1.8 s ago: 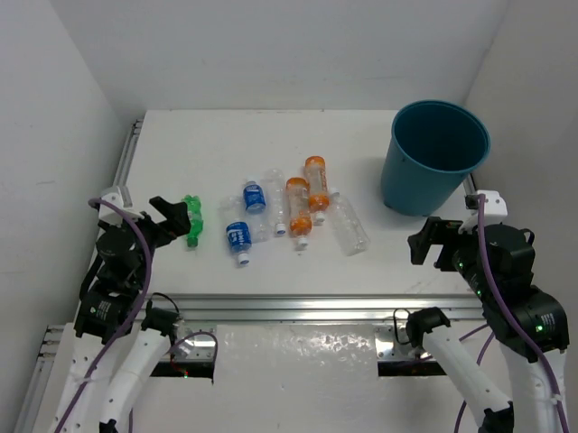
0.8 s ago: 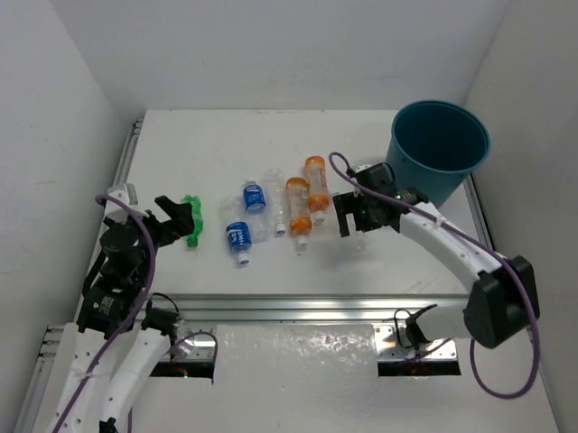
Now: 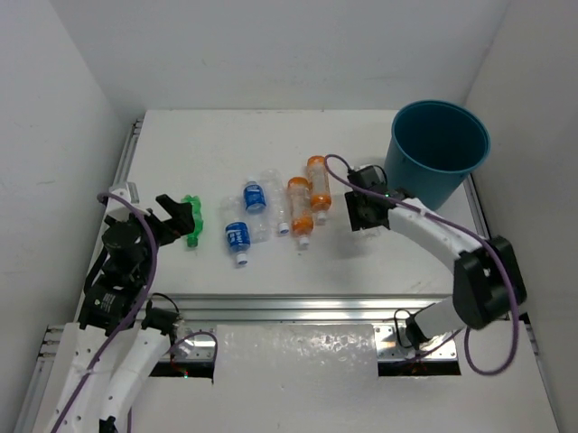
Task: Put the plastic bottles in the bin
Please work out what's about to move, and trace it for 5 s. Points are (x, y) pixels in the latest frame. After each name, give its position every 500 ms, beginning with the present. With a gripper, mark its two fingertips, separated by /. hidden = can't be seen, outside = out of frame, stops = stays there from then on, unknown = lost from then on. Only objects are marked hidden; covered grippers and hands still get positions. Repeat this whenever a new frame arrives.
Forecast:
large clear bottle: (364, 204) (395, 125) hidden (416, 157) hidden hidden hidden hidden (416, 157) stops
crushed green bottle: (192, 220) (192, 220) (192, 220) (192, 220) (187, 219) (183, 211) (186, 212) (185, 209) (196, 191) (211, 185) (218, 185)
robot's left gripper: (159, 214)/(191, 204) (159, 214)/(191, 203) (161, 219)/(193, 205) (167, 233)/(194, 219) (185, 238)/(202, 229) (185, 227)/(195, 222) (189, 221)/(196, 218) (186, 220)/(193, 217) (190, 206)/(197, 204) (205, 204)/(212, 204) (211, 206)/(217, 207)
robot's right gripper: (357, 223)/(371, 220) (378, 135)/(395, 134) (411, 128)/(446, 132) (401, 131)/(439, 136) (373, 163)/(404, 163) (341, 181)/(366, 176) (319, 181)/(340, 176) (314, 183)/(335, 179) (268, 194)/(289, 193) (234, 179)/(252, 194) (220, 174)/(235, 195)

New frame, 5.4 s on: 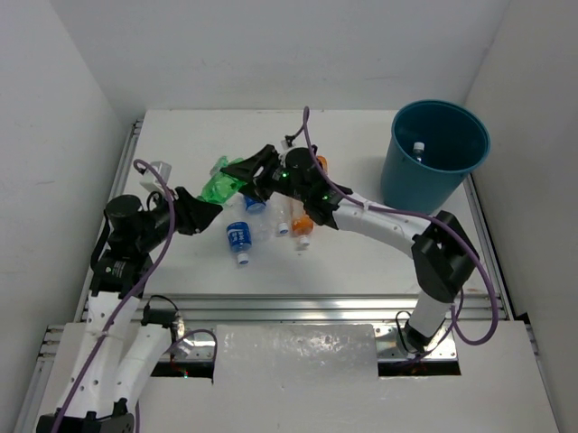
crushed green bottle: (221, 183) (228, 185) (283, 131) (376, 127) (435, 132) hidden hidden hidden hidden hidden hidden
blue-label bottle: (236, 230) (236, 230) (236, 230) (236, 230) (236, 230) (236, 230) (232, 232) (222, 236) (228, 225) (242, 216) (299, 196)
robot's left gripper: (215, 205)/(220, 206) (205, 203)/(227, 204) (193, 205)/(220, 204) (196, 217)/(223, 211) (197, 222)/(224, 213) (214, 232)/(241, 221) (225, 235)/(243, 227) (218, 239)/(231, 232) (218, 230)/(231, 224) (238, 221)/(248, 222) (214, 210)/(240, 206)
robot's right gripper: (222, 173)/(228, 184) (225, 172)/(234, 182) (281, 115)/(291, 126) (419, 73)/(439, 84) (445, 103)/(475, 118) (430, 105)/(467, 121) (377, 172)/(412, 178) (337, 191)/(367, 188) (287, 197)/(309, 194) (229, 198)/(251, 192) (267, 165)/(279, 164)

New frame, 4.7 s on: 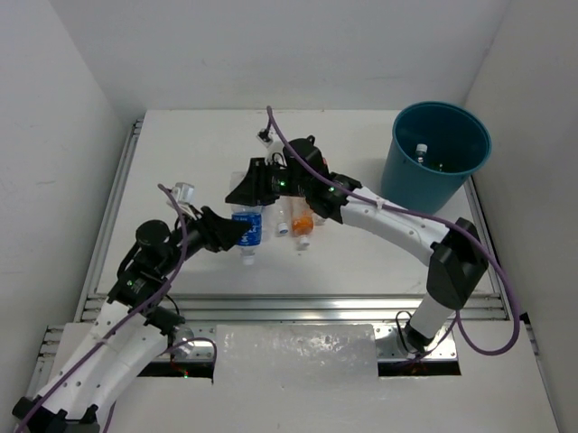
blue-label bottle: (247, 216) (348, 177) (437, 149) hidden hidden (437, 167) (437, 167) (437, 167) (437, 167) (437, 167) hidden
blue-label bottle: (256, 210) (256, 210) (256, 210) (256, 210) hidden (230, 186) (255, 181) (327, 163) (404, 143) (439, 147) (437, 153)
slim clear bottle: (276, 202) (276, 202) (276, 202) (276, 202) (278, 202) (276, 201) (276, 201) (276, 201) (276, 201) (274, 202) (264, 207)
robot's left gripper: (240, 221)/(250, 223) (201, 219)/(230, 210) (210, 228)/(239, 219) (234, 222)/(263, 214) (243, 223)/(259, 218) (231, 215)/(239, 212) (261, 209)/(266, 211) (237, 203)/(262, 203) (226, 224)/(256, 219) (244, 211)/(273, 205) (263, 211)/(289, 208)
robot's right gripper: (229, 198)/(235, 197) (378, 70)/(396, 73) (450, 87)/(488, 99) (404, 131)/(440, 141) (379, 169)/(410, 174) (308, 194)/(328, 190) (247, 185)/(264, 178) (270, 155)/(281, 151) (463, 63)/(494, 76) (433, 93)/(469, 108) (388, 143)/(418, 152)

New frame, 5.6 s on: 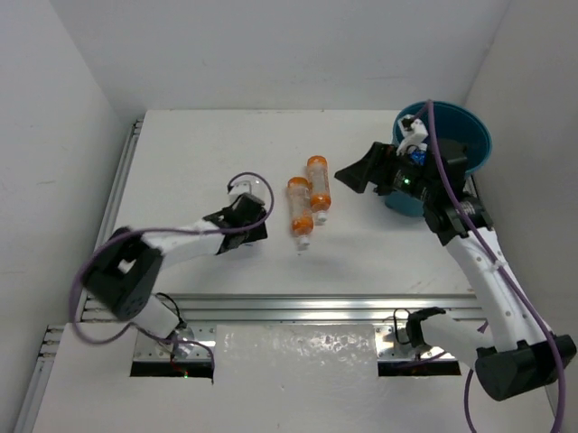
slim clear bottle: (252, 212) (264, 197) (297, 172) (420, 122) (430, 133) stops
orange-label bottle: (301, 211) (301, 211) (301, 211) (301, 211) (301, 211) (291, 215) (276, 209) (279, 199) (280, 203) (285, 198) (349, 156)
robot's left gripper: (248, 231)/(263, 229) (267, 221)/(277, 225) (251, 216)/(275, 218) (241, 228)/(269, 225) (274, 211)/(304, 205) (284, 220)/(307, 217) (266, 227)/(277, 226) (284, 215)/(291, 217) (284, 219)/(291, 222) (283, 219)/(291, 224) (241, 206)/(270, 202)
robot's right gripper: (335, 174)/(357, 173) (254, 183)/(273, 178) (264, 167)/(278, 163) (450, 65)/(471, 72) (422, 120)/(457, 132) (398, 164)/(433, 173) (328, 186)/(349, 184) (266, 195)/(289, 187) (262, 191)/(290, 184) (259, 185)/(272, 181) (349, 109)/(367, 110)

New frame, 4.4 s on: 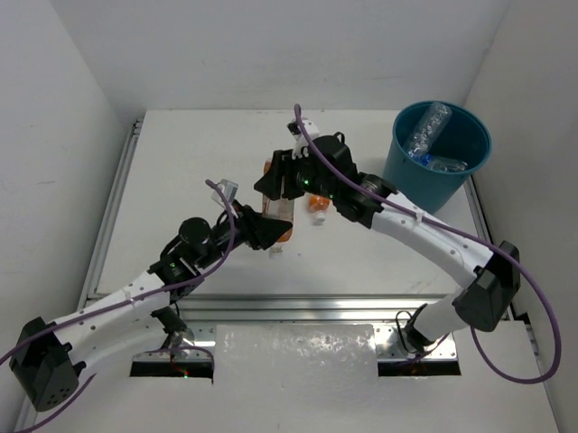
orange-label bottle: (278, 204) (334, 161) (453, 119) (456, 153) hidden hidden (458, 163) stops
orange-label bottle: (317, 189) (317, 189) (317, 189) (317, 188) (317, 180) (314, 179) (311, 189) (316, 194) (387, 161) (458, 128) (463, 125)
robot's left gripper: (283, 219)/(291, 223) (247, 203)/(275, 199) (249, 224)/(280, 222) (289, 193)/(319, 191) (304, 200)/(331, 199) (305, 208)/(314, 209) (297, 226)/(304, 229) (299, 238)/(303, 243) (256, 223)/(286, 224) (233, 234)/(265, 236) (200, 209)/(233, 200)
robot's right gripper: (258, 184)/(271, 180) (322, 130)/(339, 128) (477, 76)/(497, 83) (474, 85)/(511, 103) (433, 127)/(470, 142) (380, 161)/(409, 167) (324, 177)/(342, 180) (301, 184)/(308, 185) (403, 102)/(419, 106) (466, 102)/(484, 110) (467, 89)/(504, 107)

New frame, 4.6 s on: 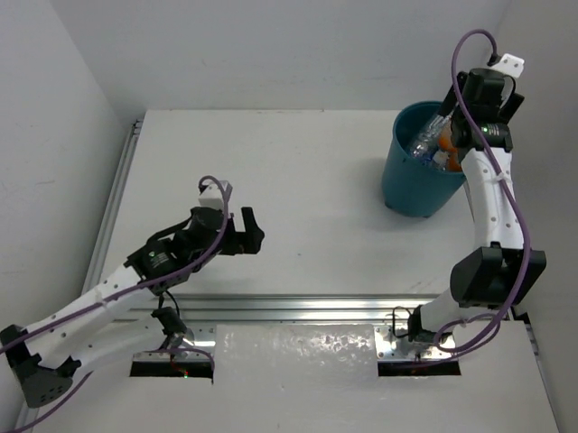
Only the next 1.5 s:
orange-label bottle: (460, 126) (464, 125) (468, 123) (472, 122)
robot's left gripper: (231, 231)/(263, 233) (198, 207)/(231, 198) (163, 190)/(197, 176) (147, 218)/(181, 203)
robot's right gripper: (458, 102)/(491, 117) (465, 91)/(503, 108) (430, 177)/(471, 181) (407, 243)/(444, 243)

